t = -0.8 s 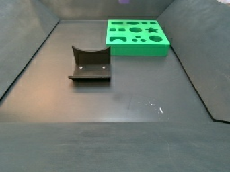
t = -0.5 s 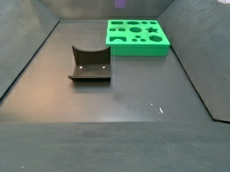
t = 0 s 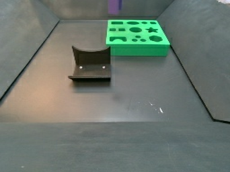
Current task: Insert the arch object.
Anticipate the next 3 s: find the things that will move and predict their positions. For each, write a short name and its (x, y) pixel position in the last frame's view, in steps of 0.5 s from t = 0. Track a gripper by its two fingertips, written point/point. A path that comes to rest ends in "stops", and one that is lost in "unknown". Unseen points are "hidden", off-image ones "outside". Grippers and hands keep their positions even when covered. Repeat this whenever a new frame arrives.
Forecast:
purple arch peg: (115, 7) (116, 10) (117, 13) (118, 15) (118, 18) (117, 19) (114, 20)
robot gripper: outside outside outside outside (117, 3)/(117, 1) (116, 6)/(116, 3) (114, 11)/(114, 8)

